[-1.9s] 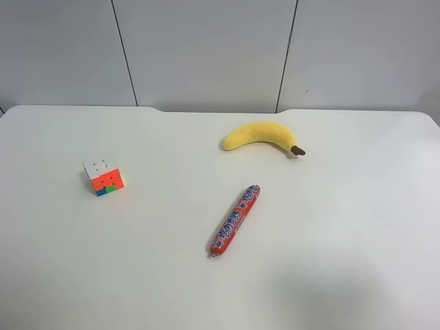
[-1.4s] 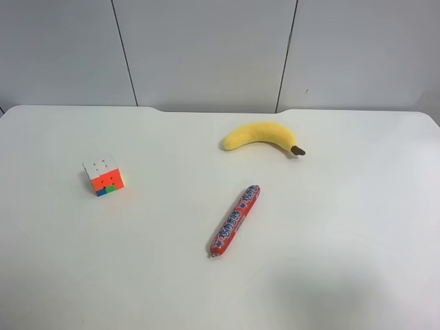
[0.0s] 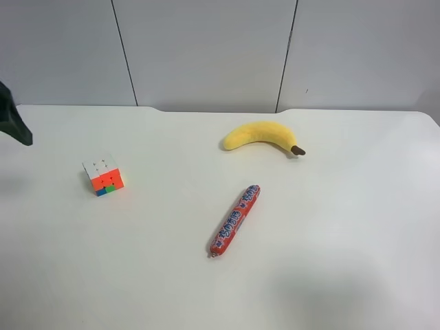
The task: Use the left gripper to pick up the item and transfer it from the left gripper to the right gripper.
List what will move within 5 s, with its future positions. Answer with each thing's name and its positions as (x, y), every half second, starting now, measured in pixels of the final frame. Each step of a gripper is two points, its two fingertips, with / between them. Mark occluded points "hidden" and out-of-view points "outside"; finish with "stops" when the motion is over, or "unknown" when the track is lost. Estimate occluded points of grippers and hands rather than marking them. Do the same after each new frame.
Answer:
multicolored puzzle cube: (103, 175) (103, 175) (103, 175) (103, 175) (103, 175) (103, 175) (103, 175) (98, 177) (98, 174) (105, 155) (112, 137)
left gripper: (30, 144)/(0, 168) (75, 147)/(33, 171) (120, 150)/(66, 174) (121, 154)/(68, 178) (122, 159)/(71, 182) (123, 164)/(74, 187) (126, 171)/(78, 192) (116, 175)/(84, 188) (116, 173)/(85, 186) (123, 153)/(87, 166) (130, 133)/(90, 146)

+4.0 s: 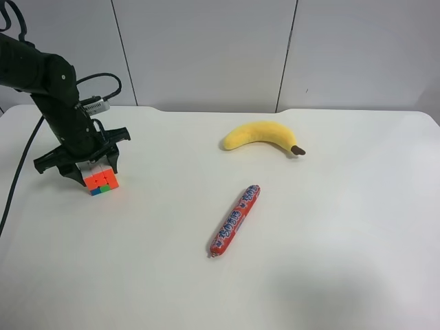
multicolored puzzle cube: (98, 174) (105, 155) (112, 137) (133, 124) (172, 120) (211, 115) (225, 102) (225, 85) (225, 69) (225, 62) (226, 56)
left gripper: (116, 173)/(85, 186) (123, 153)/(87, 166) (130, 133)/(90, 146) (149, 123)/(108, 132) (184, 123)/(148, 124) (218, 124)/(188, 117) (229, 115)/(203, 102) (226, 100)/(204, 81) (223, 85)/(206, 62) (224, 80)/(206, 55) (224, 74)/(206, 48)

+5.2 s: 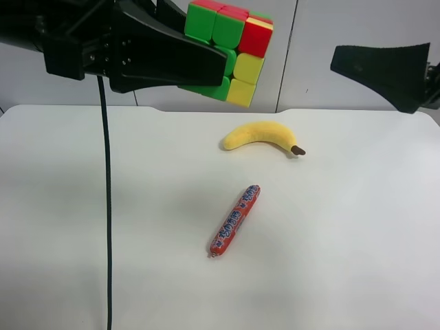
multicolored puzzle cube: (226, 53) (229, 34) (230, 25) (229, 23) (229, 22) (259, 19) (278, 17) (282, 20) (280, 26) (273, 34) (269, 39)
left gripper: (224, 71)/(206, 45) (228, 52)/(209, 27) (230, 42)/(210, 18) (229, 40)/(209, 16) (229, 37)/(210, 14) (261, 35)/(236, 12) (281, 33)/(254, 10) (286, 37)/(259, 13) (284, 44)/(257, 18) (286, 51)/(254, 23) (269, 53)/(240, 22)
right gripper: (333, 58)/(364, 0) (311, 71)/(335, 0) (290, 93)/(306, 0) (265, 108)/(276, 0) (257, 78)/(266, 0) (257, 68)/(265, 0) (248, 70)/(256, 0) (243, 68)/(249, 0) (240, 63)/(245, 0) (241, 61)/(244, 0) (242, 60)/(243, 0)

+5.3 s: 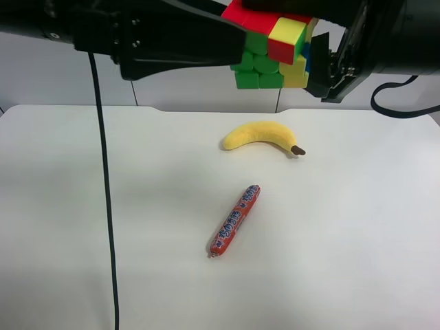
multicolored puzzle cube: (269, 39) (269, 39) (269, 40) (268, 48) (268, 56) (268, 69) (270, 91) (272, 100) (272, 103) (299, 135) (338, 171)
left gripper: (243, 48)/(223, 17) (138, 65)/(139, 35) outside outside outside outside outside outside outside outside outside
right gripper: (242, 60)/(243, 0) (242, 60)/(243, 0) (242, 62)/(242, 1) (244, 73)/(241, 14) (245, 85)/(240, 28) (247, 96)/(240, 43) (251, 116)/(241, 71) (253, 124)/(241, 82) (254, 126)/(242, 86) (279, 151)/(267, 126) (318, 178)/(305, 169)

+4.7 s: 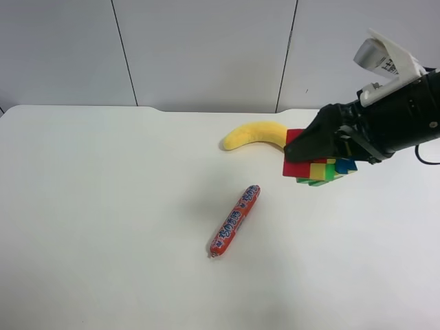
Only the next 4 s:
multicolored puzzle cube: (318, 157) (351, 182) (337, 194) (326, 202) (318, 205) (316, 208) (314, 212) stops
right gripper: (297, 168)/(285, 153) (333, 186)/(319, 182) (335, 189)/(311, 200) (334, 192)/(304, 213) (328, 195)/(299, 218) (346, 182)/(308, 207) (369, 166)/(319, 192) (396, 173)/(347, 199) (429, 209)/(397, 231)

